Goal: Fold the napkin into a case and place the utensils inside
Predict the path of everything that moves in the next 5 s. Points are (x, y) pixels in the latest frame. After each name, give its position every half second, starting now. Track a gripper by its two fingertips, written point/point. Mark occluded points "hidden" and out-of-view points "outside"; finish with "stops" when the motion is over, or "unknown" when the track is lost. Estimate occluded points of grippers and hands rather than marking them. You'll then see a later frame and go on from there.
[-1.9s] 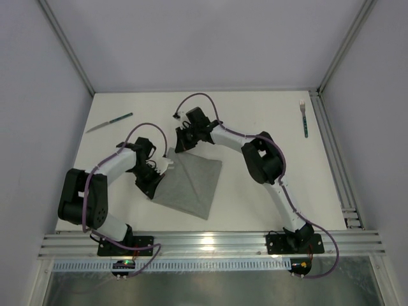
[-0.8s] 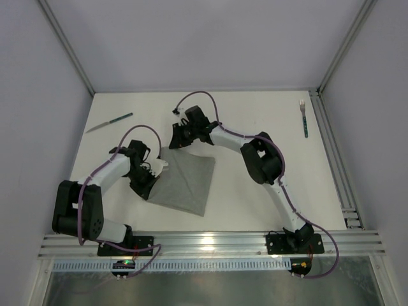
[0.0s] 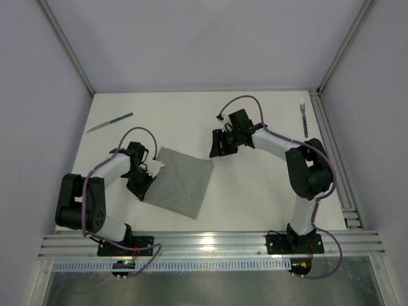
grey cloth napkin: (178, 182) (178, 182) (186, 177) (191, 175) stops
robot's left gripper: (142, 200)/(142, 200) (142, 199)/(142, 199) (149, 185)/(149, 185) (152, 182)/(153, 182) (152, 182)/(153, 182) (152, 180)/(153, 181) (163, 171)/(164, 172) (160, 184)/(161, 184) stops
robot's right gripper: (210, 157)/(219, 155) (212, 168)/(213, 168) (227, 166)/(227, 166) (221, 162)/(227, 161) (188, 193)/(188, 193) (195, 203)/(195, 203) (194, 197)/(194, 197) (186, 193)/(186, 193) (172, 186)/(172, 186) (178, 190)/(178, 190) (185, 203)/(185, 203)

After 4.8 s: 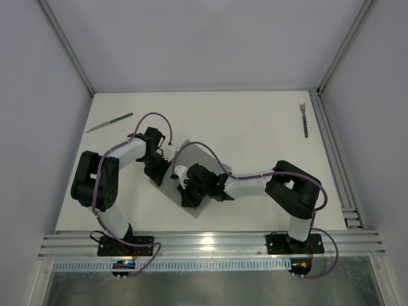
robot's left gripper: (160, 184)/(160, 185) (160, 185)/(160, 185) (160, 185)/(160, 185) (160, 184)/(160, 185) (160, 184)/(160, 185) (159, 184)/(160, 185) (161, 179)/(163, 182) (152, 170)/(155, 172) (152, 175)/(155, 176) stops
robot's right gripper: (183, 204)/(183, 204) (173, 189)/(173, 189) (176, 202)/(176, 202) (194, 215)/(194, 215) (200, 191)/(200, 191) (219, 180)/(219, 180) (216, 150)/(217, 149) (184, 146)/(189, 144) (186, 147)/(190, 145) (184, 145)/(188, 143) (184, 145)/(186, 144)

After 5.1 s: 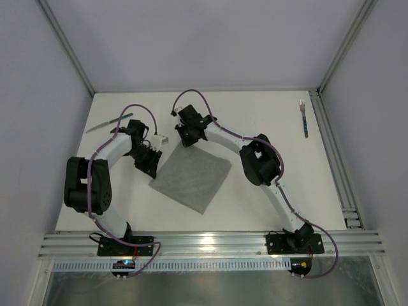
robot's left gripper: (153, 176)/(156, 177) (153, 176)/(156, 178) (153, 177)/(156, 178) (153, 177)/(156, 179) (153, 177)/(156, 179) (154, 177)/(156, 179) (153, 178)/(156, 180) (152, 181)/(155, 183) (157, 187)/(159, 190) stops
robot's right gripper: (184, 146)/(185, 145) (181, 143)/(183, 141) (185, 147)/(188, 145) (186, 146)/(187, 146) (184, 144)/(184, 144) (191, 170)/(191, 170) (202, 205)/(202, 205) (201, 204)/(201, 204) (202, 203)/(206, 199) (221, 174)/(225, 174) (223, 173)/(229, 173)

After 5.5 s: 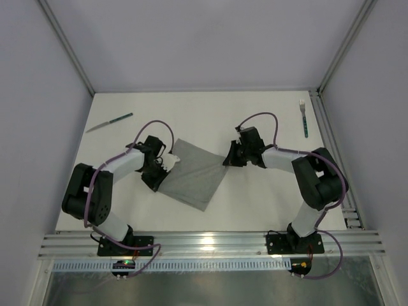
robot's left gripper: (156, 191)/(156, 191) (157, 191)/(157, 192) (153, 186)/(155, 188) (151, 187)/(153, 189) (150, 188)/(152, 190) (150, 188)/(152, 189) (149, 186)/(150, 187) (148, 185)/(150, 187) (148, 181)/(153, 185) (164, 175)/(168, 179) (166, 181)/(169, 183)
robot's right gripper: (224, 164)/(224, 164) (221, 162)/(225, 162) (203, 191)/(209, 188) (204, 205)/(210, 200) (210, 201)/(211, 201) (206, 203)/(206, 203) (205, 209)/(206, 209) (201, 199)/(207, 193) (229, 155)/(237, 155) (223, 154)/(228, 155) (223, 156)/(225, 156)

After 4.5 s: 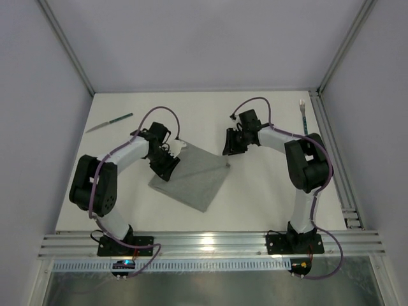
robot's left gripper: (164, 176)/(168, 180) (167, 181)/(169, 183) (168, 183)/(168, 183) (167, 184)/(167, 184) (165, 182)/(167, 184) (155, 180)/(158, 183) (151, 188)/(154, 191) (151, 189)/(154, 192) (152, 180)/(156, 185) (154, 184)/(150, 206) (159, 176)/(153, 193)
robot's right gripper: (223, 154)/(228, 154) (223, 156)/(226, 157) (224, 158)/(226, 158) (230, 163)/(230, 163) (230, 162)/(237, 161) (204, 195)/(208, 183) (203, 223)/(202, 210) (202, 215)/(202, 210) (204, 207)/(204, 207) (202, 206)/(202, 206) (201, 204)/(201, 204)

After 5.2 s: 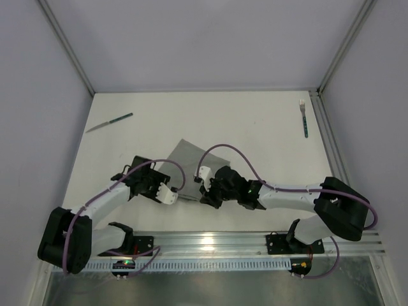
grey cloth napkin: (192, 172) (193, 171) (188, 172) (181, 178) (175, 181) (135, 173) (116, 175) (142, 181) (163, 181) (172, 181) (176, 179)
robot's left gripper: (160, 177)/(155, 189) (158, 184)/(158, 185) (157, 182)/(157, 182) (153, 179)/(153, 179) (144, 174)/(144, 174) (105, 158)/(105, 158) (93, 140)/(93, 140) (149, 152)/(149, 152) (176, 151)/(176, 151) (185, 146)/(186, 151) (181, 125)/(185, 135)
robot's right gripper: (201, 200)/(201, 200) (200, 198)/(200, 198) (201, 191)/(201, 191) (202, 184)/(202, 184) (197, 186)/(197, 186) (149, 169)/(149, 169) (126, 172)/(126, 172) (180, 183)/(180, 183) (199, 186)/(199, 186) (208, 189)/(209, 190) (208, 181)/(215, 184)

